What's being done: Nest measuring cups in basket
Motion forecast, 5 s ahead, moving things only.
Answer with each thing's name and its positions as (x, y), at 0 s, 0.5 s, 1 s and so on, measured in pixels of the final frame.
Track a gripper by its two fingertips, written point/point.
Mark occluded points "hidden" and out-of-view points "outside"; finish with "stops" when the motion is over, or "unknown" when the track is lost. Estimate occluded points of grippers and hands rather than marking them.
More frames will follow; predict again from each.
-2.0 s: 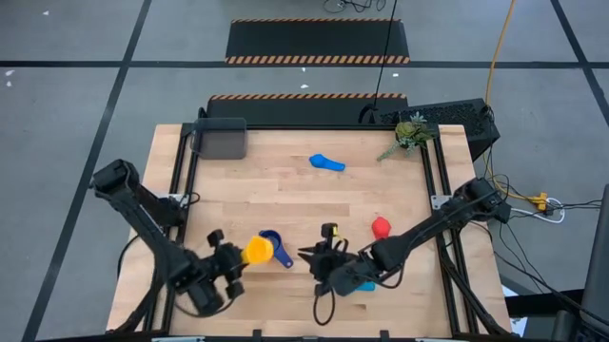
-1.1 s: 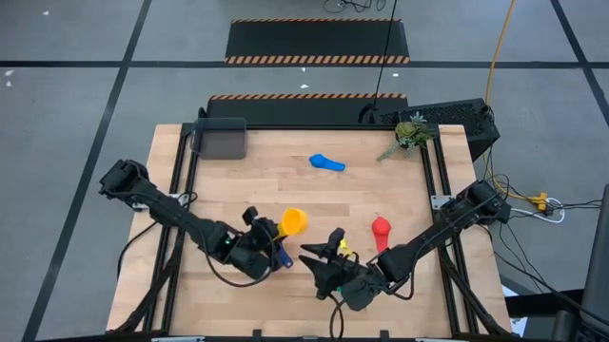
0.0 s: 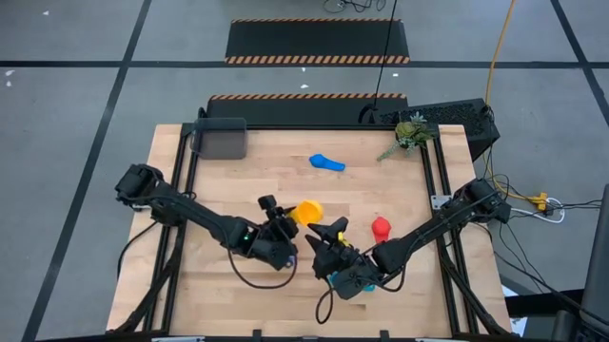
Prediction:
yellow measuring cup: (303, 215) (309, 217) (311, 218) (311, 220) (311, 222) (315, 250) (319, 285) (330, 302) (338, 302) stops
robot's left gripper: (296, 207)/(299, 215) (300, 209)/(303, 218) (301, 212)/(303, 220) (300, 212)/(303, 220) (301, 220)/(306, 239) (296, 240)/(298, 258) (295, 250)/(294, 261) (303, 292)/(299, 299) (329, 293)/(324, 304) (336, 294)/(329, 303) (332, 300)/(330, 302)
robot's right gripper: (306, 235)/(309, 225) (309, 232)/(311, 222) (312, 228)/(312, 225) (312, 227)/(312, 226) (313, 229)/(313, 229) (321, 258)/(321, 258) (328, 290)/(328, 290) (338, 307)/(338, 307) (349, 307)/(349, 307) stops

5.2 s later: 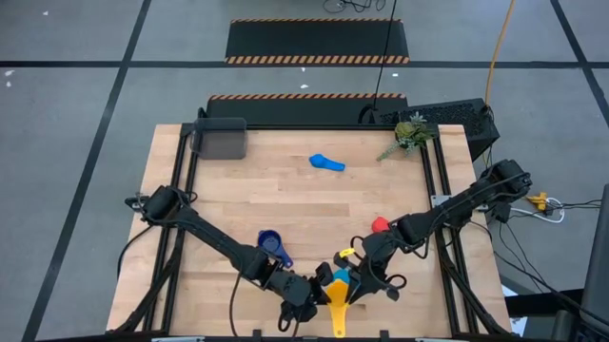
yellow measuring cup: (338, 303) (335, 292) (329, 264) (316, 255) (302, 245) (295, 240) (296, 240) (297, 240) (291, 236) (283, 238) (275, 246)
robot's left gripper: (331, 300)/(331, 301) (331, 295)/(331, 295) (322, 267)/(321, 268) (296, 245)/(296, 245) (289, 248)/(289, 249) (288, 249)/(288, 250) (292, 251)/(292, 252) (289, 242)/(291, 257) (255, 216)/(263, 230) (246, 210)/(251, 217) (237, 202)/(241, 208)
robot's right gripper: (347, 304)/(346, 304) (341, 300)/(336, 296) (339, 267)/(335, 254) (331, 244)/(331, 235) (315, 246)/(313, 244) (314, 249)/(313, 249) (313, 251)/(313, 251) (312, 249)/(312, 249) (312, 233)/(312, 233) (309, 244)/(309, 244) (290, 252)/(290, 252)

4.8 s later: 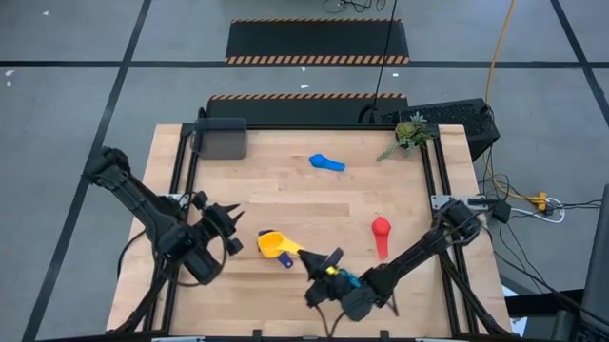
robot's right gripper: (299, 251)/(299, 251) (287, 255)/(287, 255) (288, 255)/(288, 255) (289, 251)/(289, 251) (288, 251)/(288, 251) (287, 251)/(287, 250) (285, 254)/(285, 254) (283, 258)/(283, 255) (281, 263)/(281, 259) (280, 268)/(279, 264) (280, 268)/(279, 264)

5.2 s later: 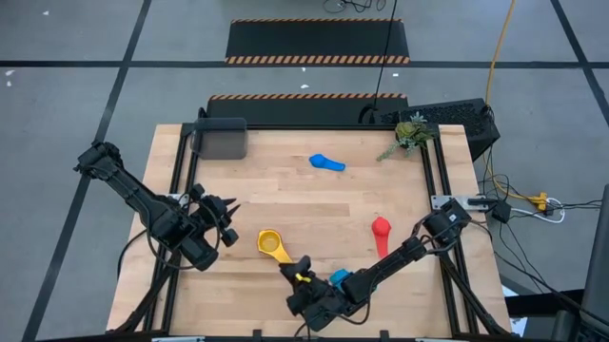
robot's left gripper: (236, 199)/(240, 204) (239, 201)/(243, 206) (243, 204)/(247, 210) (244, 205)/(247, 210) (246, 206)/(249, 212) stops
robot's right gripper: (280, 269)/(280, 264) (288, 271)/(287, 265) (312, 279)/(311, 272) (343, 299)/(342, 290) (363, 310)/(361, 302) (373, 306)/(370, 299) (375, 297)/(372, 291) (373, 291)/(370, 286) (370, 287)/(366, 283) (367, 283)/(367, 283) (364, 288)/(364, 288)

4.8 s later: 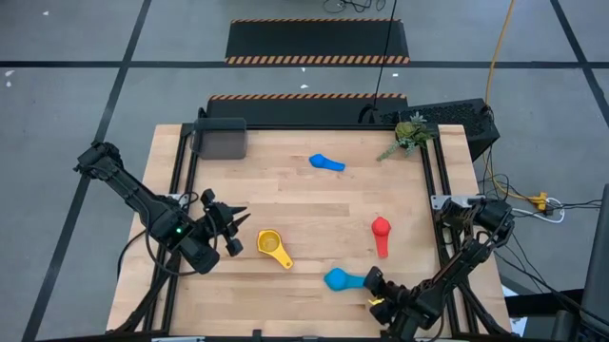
teal measuring cup: (344, 280) (342, 279) (336, 269) (325, 260) (309, 254) (313, 239) (311, 241) stops
robot's left gripper: (248, 207)/(251, 213) (248, 207)/(251, 213) (255, 212)/(257, 218) (261, 215)/(263, 222) (262, 220)/(264, 227) (268, 225)/(272, 241) (274, 217)/(278, 236) (282, 231)/(283, 250) (291, 230)/(291, 249) (296, 229)/(296, 247) (296, 238)/(295, 243)
robot's right gripper: (365, 286)/(365, 286) (361, 287)/(361, 287) (357, 282)/(357, 282) (348, 277)/(348, 277) (332, 263)/(332, 263) (335, 251)/(335, 251) stops

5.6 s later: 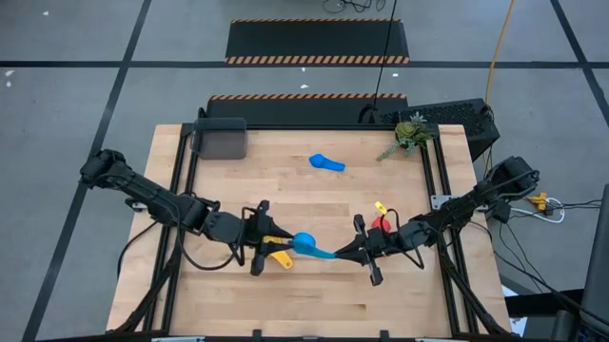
teal measuring cup: (310, 246) (310, 246) (310, 246) (308, 243) (298, 240) (285, 240) (283, 246) stops
robot's left gripper: (294, 237)/(294, 246) (293, 238)/(292, 246) (292, 243)/(292, 244) (292, 244)/(292, 244) (278, 237)/(278, 237) (255, 231)/(255, 231) (253, 237)/(253, 237) (259, 247)/(259, 247) (260, 245)/(260, 246) (259, 245)/(259, 245) (261, 240)/(260, 242)
robot's right gripper: (333, 254)/(333, 254) (333, 254)/(333, 254) (333, 255)/(333, 255) (333, 253)/(332, 246) (340, 253)/(340, 232) (318, 265)/(322, 250) (308, 264)/(306, 264) (307, 258)/(303, 264) (305, 260)/(301, 266) (299, 258)/(297, 261) (297, 258)/(297, 258)

